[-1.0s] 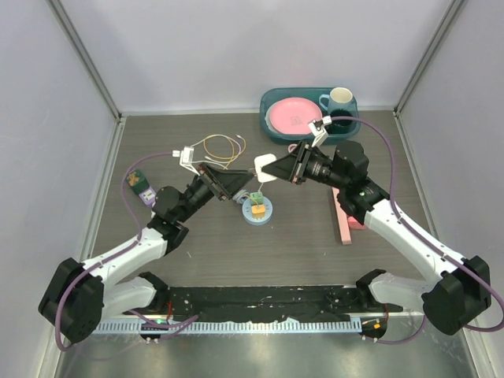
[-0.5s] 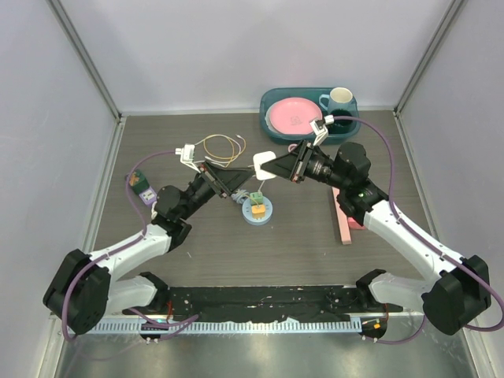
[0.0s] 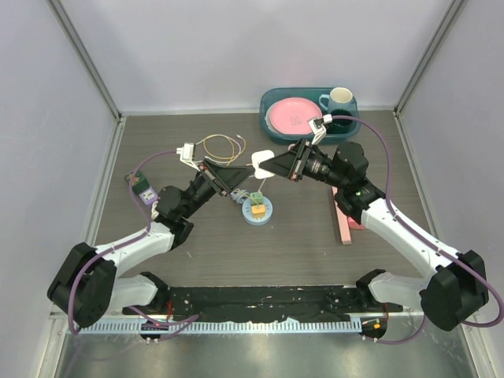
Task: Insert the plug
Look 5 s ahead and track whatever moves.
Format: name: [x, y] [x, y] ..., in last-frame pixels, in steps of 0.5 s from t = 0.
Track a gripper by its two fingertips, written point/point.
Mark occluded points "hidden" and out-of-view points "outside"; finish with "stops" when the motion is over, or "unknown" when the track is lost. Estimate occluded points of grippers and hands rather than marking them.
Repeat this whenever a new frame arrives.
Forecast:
white plug adapter: [264, 165] [263, 163] [263, 163] [268, 174] [274, 189] [277, 202] [271, 205] [269, 203] [267, 202] [265, 202] [262, 202]
robot's left gripper: [253, 167]/[253, 167] [253, 165]/[253, 165] [253, 164]/[252, 164] [242, 165]/[244, 166] [209, 171]/[229, 172] [181, 181]/[210, 184] [180, 183]/[208, 187] [180, 183]/[209, 187] [181, 183]/[210, 187] [182, 184]/[210, 188] [196, 189]/[220, 192]
robot's right gripper: [261, 165]/[262, 165] [260, 164]/[261, 164] [261, 162]/[262, 163] [266, 165]/[267, 165] [279, 173]/[283, 172] [275, 199]/[280, 198] [271, 203]/[275, 202] [268, 202]/[273, 201] [267, 202]/[271, 201] [263, 203]/[267, 202] [259, 202]/[264, 201]

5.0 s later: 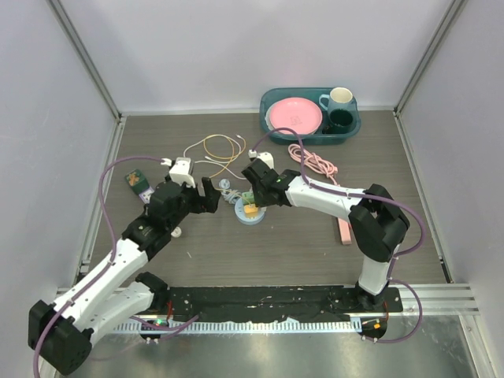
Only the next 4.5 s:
robot's left gripper: [197, 189]/[220, 192] [225, 206]/[238, 205] [231, 212]/[238, 210] [237, 207]/[238, 207] [237, 206]/[238, 206] [238, 207]/[239, 207] [235, 209]/[239, 207] [203, 206]/[224, 200] [123, 195]/[153, 184] [82, 224]/[108, 209]
robot's right gripper: [259, 202]/[264, 201] [259, 202]/[263, 201] [255, 203]/[259, 202] [259, 201]/[263, 200] [260, 201]/[264, 200] [262, 200]/[266, 200] [257, 198]/[270, 196] [282, 171]/[307, 173] [349, 146]/[380, 159] [383, 160]/[417, 175]

